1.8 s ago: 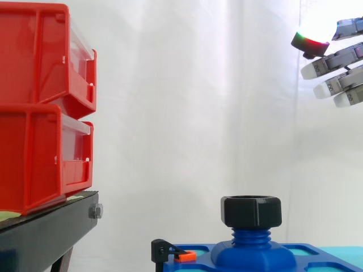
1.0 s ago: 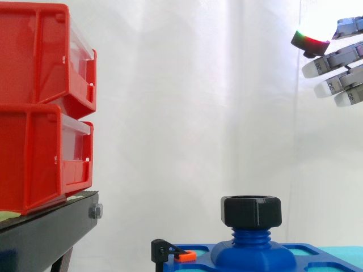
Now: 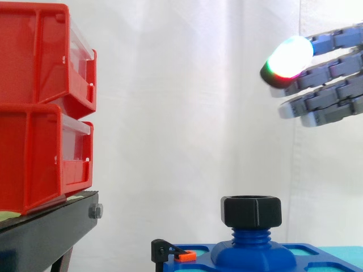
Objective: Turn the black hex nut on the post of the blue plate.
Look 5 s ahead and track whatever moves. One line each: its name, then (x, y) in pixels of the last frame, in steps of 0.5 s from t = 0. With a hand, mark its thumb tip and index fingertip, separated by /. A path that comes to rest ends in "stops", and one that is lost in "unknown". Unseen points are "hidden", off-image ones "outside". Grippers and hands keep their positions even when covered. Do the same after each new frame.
five-fingered robot hand: (362, 45)/(276, 71) (337, 75)/(236, 110) (296, 108)/(195, 146) (268, 149)/(174, 185) (261, 176)/(175, 214) (261, 182)/(180, 221) (264, 181)/(184, 220) (263, 175)/(191, 222) (262, 172)/(197, 224) (260, 168)/(198, 219) (265, 166)/(200, 217)

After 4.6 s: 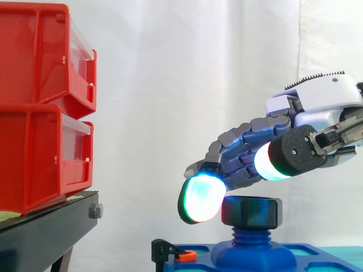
five-fingered robot hand: (259, 167)/(199, 218) (266, 165)/(201, 217) (273, 164)/(203, 216) (283, 165)/(208, 217) (297, 166)/(221, 217) (307, 141)/(233, 202) (324, 140)/(238, 202) (341, 140)/(244, 203) (357, 136)/(254, 202) (362, 136)/(265, 204) (362, 133)/(278, 205)

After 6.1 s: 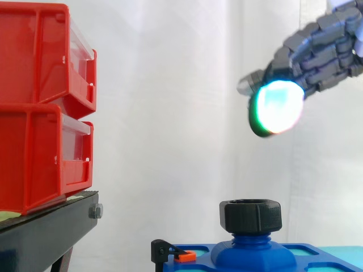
five-fingered robot hand: (362, 94)/(272, 129) (324, 110)/(194, 126) (263, 178)/(149, 157) (267, 204)/(168, 184) (271, 208)/(173, 194) (271, 208)/(176, 202) (274, 203)/(180, 207) (277, 201)/(183, 211) (280, 202)/(186, 213) (280, 194)/(198, 216) (281, 188)/(204, 216)

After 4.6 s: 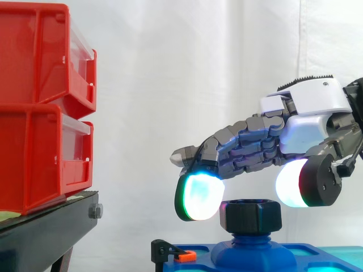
five-fingered robot hand: (280, 192)/(200, 216) (281, 188)/(205, 215) (282, 178)/(210, 210) (292, 173)/(216, 207) (302, 169)/(222, 205) (314, 166)/(228, 204) (327, 165)/(235, 203) (342, 169)/(251, 206) (362, 178)/(297, 212) (358, 179)/(296, 199) (333, 194)/(252, 197)

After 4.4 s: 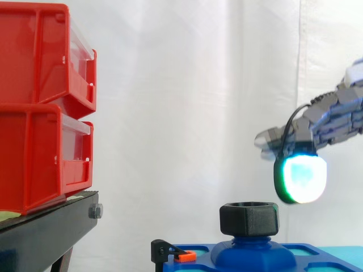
five-fingered robot hand: (362, 176)/(305, 199) (338, 191)/(261, 198) (312, 206)/(217, 196) (289, 219)/(181, 196) (282, 219)/(185, 197) (283, 230)/(188, 211) (284, 228)/(190, 214) (284, 224)/(192, 216) (282, 212)/(197, 219) (279, 201)/(202, 221) (281, 197)/(205, 223)

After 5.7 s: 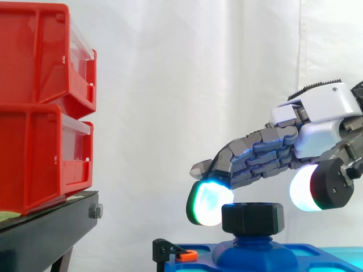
five-fingered robot hand: (294, 197)/(210, 222) (303, 187)/(217, 215) (310, 188)/(222, 218) (319, 173)/(231, 208) (329, 168)/(240, 206) (343, 171)/(254, 209) (357, 174)/(268, 212) (362, 177)/(291, 220) (362, 160)/(307, 211) (348, 110)/(281, 170) (329, 60)/(241, 126)

